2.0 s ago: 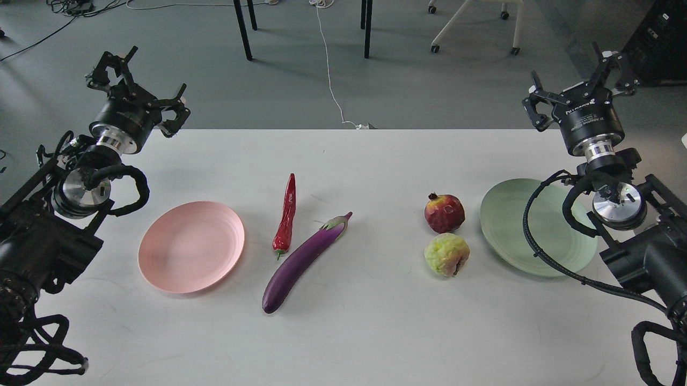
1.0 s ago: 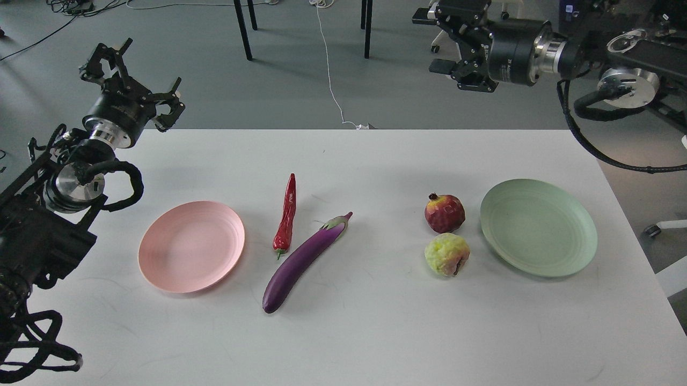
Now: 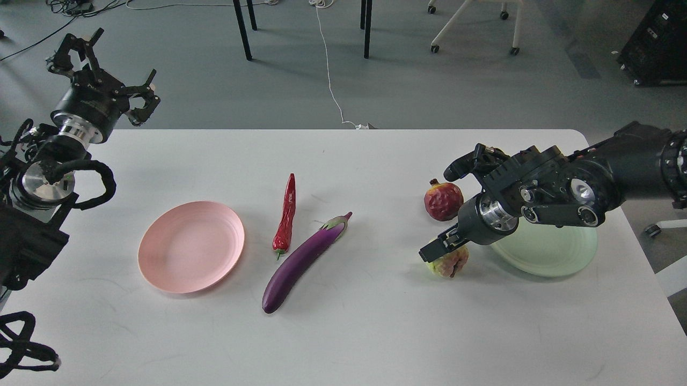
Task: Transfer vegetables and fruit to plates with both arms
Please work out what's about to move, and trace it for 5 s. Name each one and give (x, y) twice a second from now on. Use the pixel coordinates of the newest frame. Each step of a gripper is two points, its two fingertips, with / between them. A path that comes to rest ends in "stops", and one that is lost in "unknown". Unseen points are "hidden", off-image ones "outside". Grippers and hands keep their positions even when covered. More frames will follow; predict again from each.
yellow-green fruit: (448, 257) (448, 222) (549, 236) (552, 242) stops
dark red pomegranate: (443, 200) (429, 202) (429, 203) (426, 201) (427, 202) (424, 202) (462, 172) (538, 203) (530, 209) stops
robot's left gripper: (103, 32)/(153, 68) (96, 35)/(146, 72) (83, 29)/(135, 66) (76, 23)/(129, 61) (75, 23)/(127, 61) (72, 27)/(125, 65) (70, 25)/(123, 63) (58, 17)/(112, 58) outside/(152, 44) (292, 75)/(271, 96) (345, 235)/(321, 205)
robot's right gripper: (425, 256)/(451, 240) (434, 221)/(450, 212) (528, 230)/(556, 219) (521, 221)/(558, 206) (427, 200)/(458, 182) (418, 212)/(435, 200) (468, 166)/(481, 161) (527, 208)/(563, 204) (544, 143)/(580, 150) outside/(535, 44) (609, 27)/(554, 64)

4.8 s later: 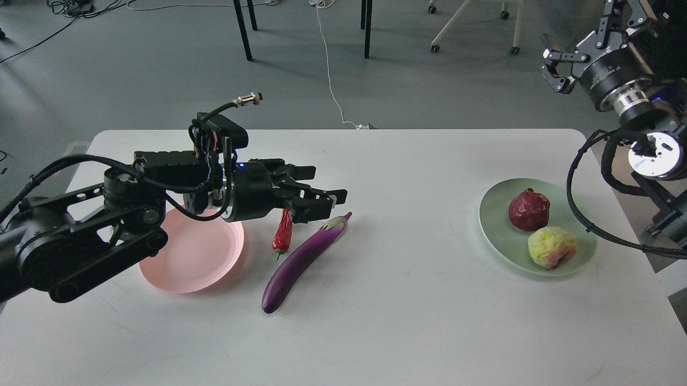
purple eggplant: (303, 261) (303, 261) (305, 262) (226, 243) (180, 237) (177, 243) stops
red chili pepper: (286, 219) (286, 219) (286, 219) (286, 219) (286, 219) (286, 219) (286, 219) (286, 219) (288, 219) (297, 220) (306, 214)
robot's left gripper: (343, 201)/(315, 182) (323, 270)/(303, 241) (303, 267)/(301, 264) (244, 215)/(240, 212) (181, 251)/(153, 237) (193, 225)/(162, 210) (287, 193)/(259, 181) (298, 237)/(277, 221) (293, 239)/(279, 228) (289, 246)/(280, 239) (300, 227)/(295, 224)
robot's right gripper: outside/(547, 35) (627, 76)/(573, 106) (620, 73)/(567, 103) (623, 71)/(569, 101) (618, 71)/(565, 101) (615, 73)/(562, 103) (626, 71)/(572, 101) (632, 74)/(577, 104) stops

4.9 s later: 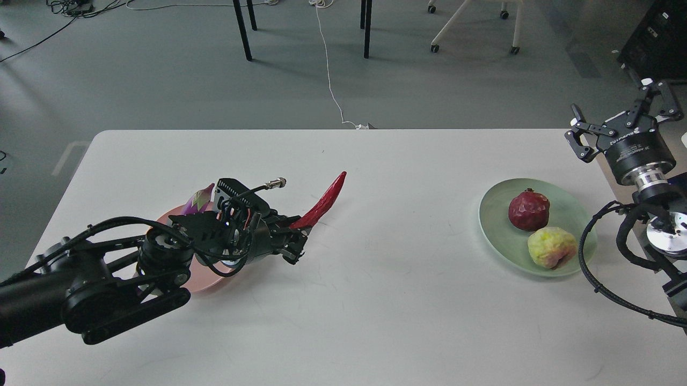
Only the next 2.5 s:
red chili pepper: (316, 212) (251, 227) (215, 241) (215, 247) stops
robot's left gripper: (305, 232)/(301, 229) (211, 264)/(205, 260) (216, 265)/(185, 247) (210, 129)/(179, 143) (180, 10)/(207, 61) (134, 45)/(180, 80)
robot's right gripper: (631, 73)/(576, 103) (635, 71)/(580, 102) (640, 71)/(585, 102) (645, 65)/(588, 96) (643, 33)/(586, 68) (596, 49)/(542, 75)

